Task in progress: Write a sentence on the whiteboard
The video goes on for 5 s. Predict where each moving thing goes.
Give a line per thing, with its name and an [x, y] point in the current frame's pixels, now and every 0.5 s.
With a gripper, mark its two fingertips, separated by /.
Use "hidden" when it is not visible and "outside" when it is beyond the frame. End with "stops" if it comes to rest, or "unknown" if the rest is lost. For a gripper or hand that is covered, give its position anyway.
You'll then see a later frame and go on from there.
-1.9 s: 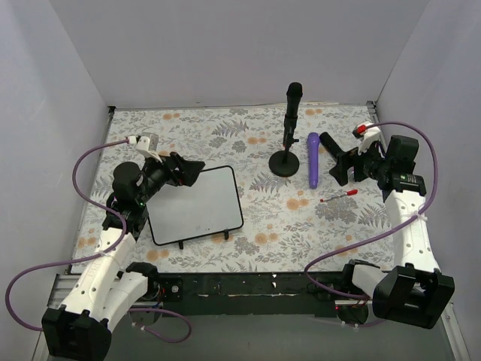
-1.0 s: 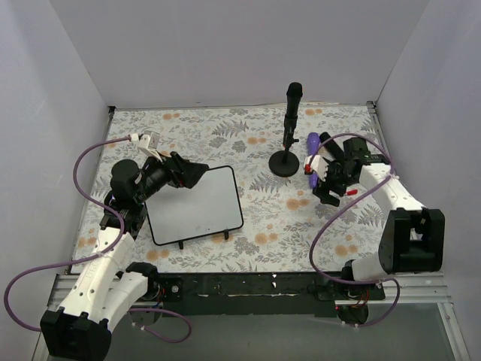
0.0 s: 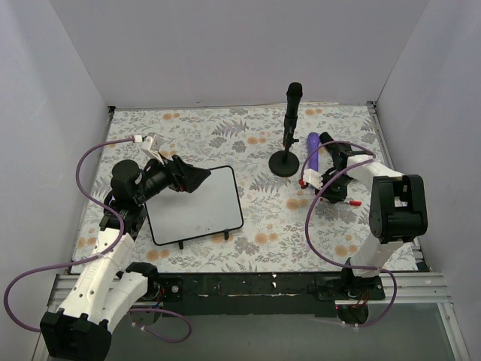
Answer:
white marker pen: [341, 200] [330, 201] [321, 177] [314, 163] [310, 166] [302, 181] [290, 201] [286, 208] [287, 208] [295, 201] [300, 198]
red marker cap: [356, 203] [343, 206] [327, 189] [318, 179] hidden [289, 204] [276, 216] [273, 222] [274, 222] [281, 211] [285, 204]
robot's left gripper: [193, 166]/[210, 170] [221, 178]/[234, 184] [259, 187]/[275, 193] [291, 183]/[309, 188] [307, 183]/[320, 187] [308, 190]/[310, 191] [281, 216]/[281, 218] [278, 222]/[279, 224] [280, 220]/[280, 222] [270, 201]/[278, 223] [263, 190]/[271, 209]
robot's right gripper: [331, 203]/[331, 200] [321, 198]/[321, 197] [308, 164]/[309, 163] [309, 159]/[310, 159] [310, 159]/[311, 158] [310, 163]/[315, 158] [297, 203]/[296, 187] [286, 213]/[283, 202] [285, 212]/[284, 210] [292, 204]/[291, 202] [299, 196]/[299, 195]

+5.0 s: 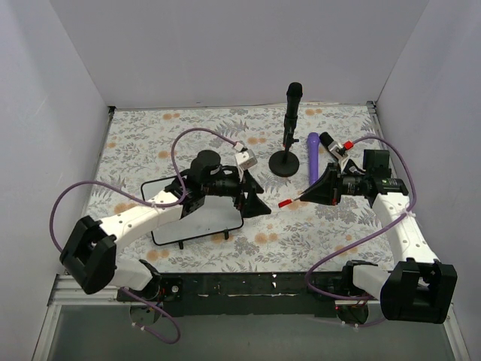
white marker pen: [300, 198] [301, 195] [302, 194] [298, 198] [290, 207] [290, 210] [290, 211] [289, 210] [288, 209] stops
red marker cap: [285, 203] [286, 201] [286, 200] [286, 201] hidden hidden hidden hidden [274, 211] stops
robot's left gripper: [264, 192]/[272, 211] [286, 197]/[288, 208] [288, 204]/[289, 207] [290, 203]/[290, 204] [281, 212]/[282, 213] stops
robot's right gripper: [299, 196]/[299, 195] [299, 194]/[299, 193] [299, 194]/[299, 193] [298, 195]/[298, 194] [293, 200]/[292, 188] [286, 211]/[286, 203] [286, 214]/[285, 205] [287, 212]/[287, 201] [287, 209]/[286, 200] [287, 205]/[286, 198] [286, 205]/[285, 200]

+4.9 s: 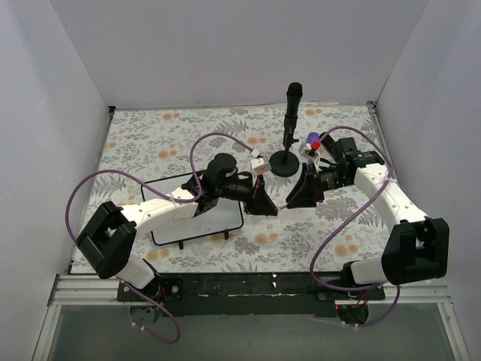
white marker pen: [288, 205] [289, 203] [289, 202] [289, 202] [289, 202] [289, 202] [289, 202] [289, 202] [289, 202] [300, 188] [313, 191]
robot's left gripper: [278, 211]/[278, 213] [279, 210]/[280, 211] [280, 209]/[280, 210] [280, 209]/[281, 210] [280, 209]/[281, 210] [281, 208]/[281, 210] [280, 210]/[281, 211] [281, 209]/[281, 210] [281, 208]/[281, 209] [271, 207]/[272, 209] [261, 207]/[262, 208]
robot's right gripper: [286, 205]/[285, 200] [286, 205]/[285, 201] [286, 203]/[285, 198] [286, 202]/[285, 198] [286, 202]/[285, 199] [286, 202]/[285, 198] [286, 201]/[285, 197] [286, 201]/[285, 196] [286, 200]/[285, 198] [296, 186]/[296, 184] [317, 190]/[317, 189]

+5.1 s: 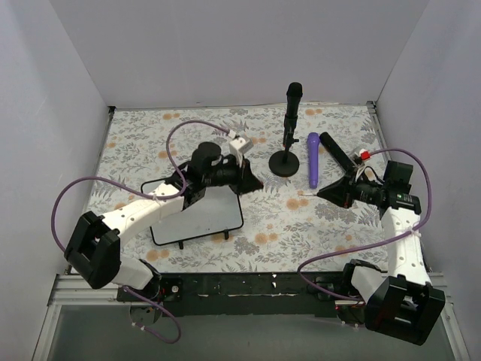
red marker cap: hidden hidden [159, 162] [148, 167] [139, 172] hidden hidden hidden hidden hidden hidden
black-framed whiteboard: [192, 205] [192, 205] [192, 205] [192, 205] [192, 205] [192, 205] [192, 205] [192, 205] [193, 205] [196, 207] [204, 207]
robot's left gripper: [262, 184]/[263, 185] [202, 138]/[204, 138] [161, 159]/[163, 159] [141, 170]/[145, 168] [127, 157]/[146, 146] [164, 136]/[187, 136] [189, 153]/[208, 160] [191, 171]/[206, 177] [196, 173]/[204, 177] [200, 178]/[207, 181] [212, 178]/[212, 178]

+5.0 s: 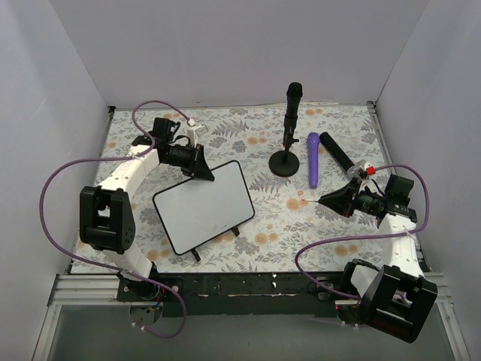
white marker pen: [320, 201] [320, 201] [320, 201] [320, 201] [320, 201] [320, 201] [320, 201] [320, 201] [321, 200] [316, 199] [301, 202]
black-framed whiteboard: [204, 207] [216, 194] [226, 177] [227, 174] [225, 174] [222, 176] [221, 176] [226, 167] [241, 162] [253, 181] [255, 193]
wire easel stand: [204, 223] [202, 219] [198, 209] stops
robot's left gripper: [213, 178]/[213, 178] [223, 161]/[223, 161] [240, 149]/[241, 150] [237, 148]/[238, 149] [236, 147]/[241, 151] [233, 151]/[238, 155] [231, 158]/[233, 159] [235, 145]/[236, 146] [249, 141]/[250, 142] [259, 162]/[260, 163] [262, 175]/[263, 176]
robot's right gripper: [320, 198]/[320, 197] [320, 198]/[321, 197] [320, 198]/[321, 196] [320, 198]/[321, 196] [320, 198]/[321, 196] [320, 198]/[321, 196] [320, 198]/[321, 197] [320, 198]/[321, 197] [321, 196]/[322, 195] [317, 200]/[317, 198] [296, 201]/[297, 199]

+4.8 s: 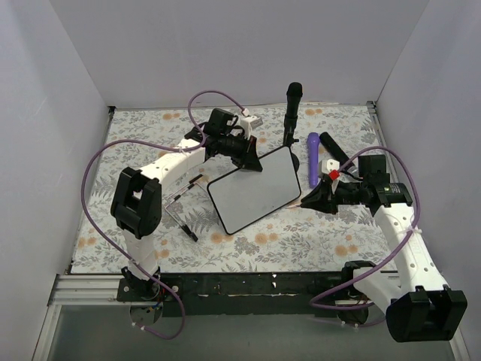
white marker pen: [304, 204] [297, 199] [292, 201] [290, 205] [289, 208] [288, 210] [288, 211] [288, 211] [288, 211] [282, 212] [271, 210]
black-framed whiteboard: [255, 190] [257, 199] [255, 206] [252, 211] [251, 213] stops
robot's left gripper: [262, 169]/[263, 170] [265, 180]/[266, 180] [263, 183]/[264, 183] [258, 189]/[259, 189] stops
robot's right gripper: [300, 203]/[301, 201] [293, 197]/[293, 195] [289, 200]/[290, 198] [287, 203]/[287, 201] [286, 208]/[286, 206] [286, 210]/[286, 207] [286, 210]/[286, 207] [286, 210]/[285, 208] [285, 210]/[285, 208] [282, 211]/[282, 209] [267, 210]/[267, 208]

